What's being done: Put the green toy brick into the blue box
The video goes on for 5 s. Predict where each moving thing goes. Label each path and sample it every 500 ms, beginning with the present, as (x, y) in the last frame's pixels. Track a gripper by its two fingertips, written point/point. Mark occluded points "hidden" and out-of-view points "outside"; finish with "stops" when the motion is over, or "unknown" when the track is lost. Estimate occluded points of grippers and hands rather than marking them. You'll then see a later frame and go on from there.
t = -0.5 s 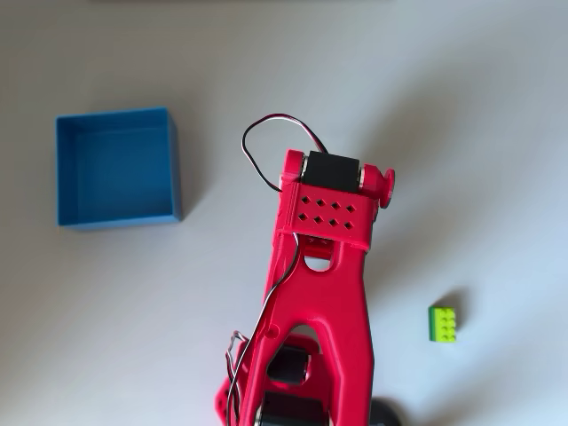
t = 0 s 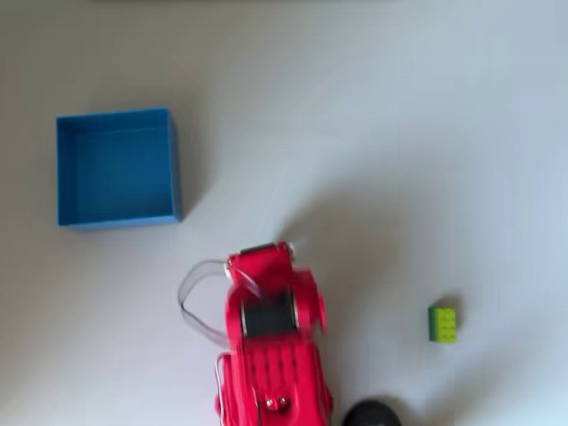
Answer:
green toy brick: (442, 324) (442, 324) (442, 324) (442, 324) (442, 324) (442, 324) hidden hidden (442, 324) (428, 322) (419, 236)
red robot gripper: (261, 250)/(263, 259) (258, 241)/(260, 250) (255, 232)/(258, 241) (261, 223)/(263, 233) (310, 200)/(308, 211) (395, 219)/(383, 234) (451, 273)/(425, 295) (463, 309)/(424, 330) (457, 322)/(421, 339) (444, 324)/(416, 336) (435, 232)/(416, 250)

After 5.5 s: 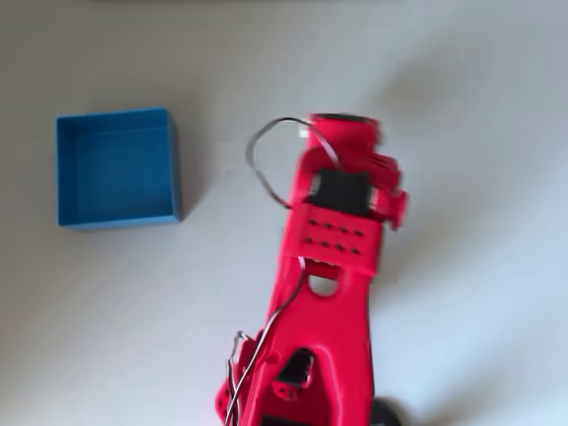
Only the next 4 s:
red robot gripper: (337, 132)/(333, 158) (171, 131)/(182, 154) (114, 152)/(129, 174) (101, 141)/(130, 186) (121, 132)/(146, 176) (180, 131)/(193, 162) (255, 151)/(258, 173) (271, 187)/(272, 201) (277, 209)/(278, 219)

